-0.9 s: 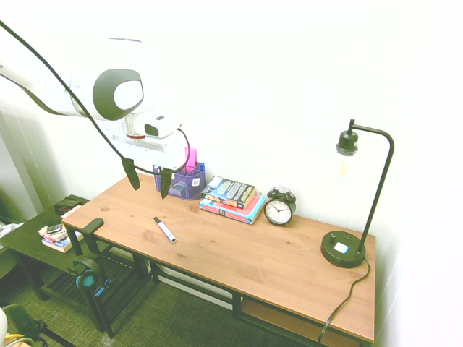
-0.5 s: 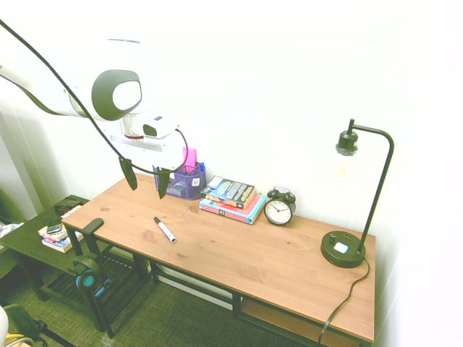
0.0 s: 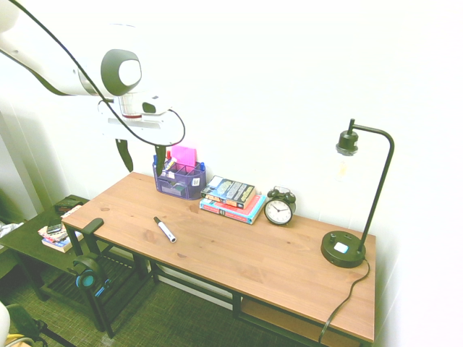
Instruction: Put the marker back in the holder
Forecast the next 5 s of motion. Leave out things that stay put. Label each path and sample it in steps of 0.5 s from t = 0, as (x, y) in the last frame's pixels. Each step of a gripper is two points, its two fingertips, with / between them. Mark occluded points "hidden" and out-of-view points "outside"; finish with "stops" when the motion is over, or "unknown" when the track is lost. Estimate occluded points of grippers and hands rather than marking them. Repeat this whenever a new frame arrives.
white marker with black cap: (165, 230) (165, 230) (165, 230) (165, 230) (165, 230) (165, 230) (166, 230) (170, 230) (173, 231) (173, 218) (170, 190)
gripper: (161, 176)/(135, 172) (178, 192)/(153, 189) (191, 210)/(166, 211) (179, 218)/(154, 221) (179, 226)/(154, 229) (181, 227)/(156, 229) (183, 228)/(158, 229) (179, 229)/(164, 230) (174, 229)/(170, 229) (178, 225)/(176, 226) (162, 191)/(160, 192)

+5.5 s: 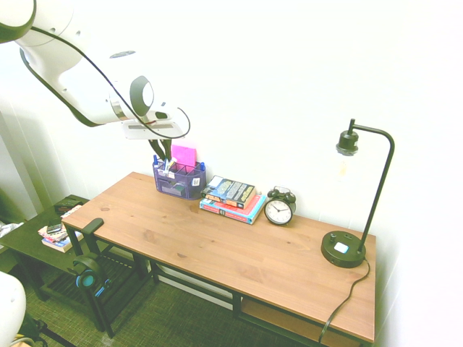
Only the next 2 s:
white marker with black cap: (167, 163) (185, 158) (197, 158) (195, 164) (194, 170)
gripper: (169, 158)/(167, 158) (197, 146)/(195, 146) (198, 152)/(196, 152) (196, 161)/(194, 161) (193, 165)/(191, 165)

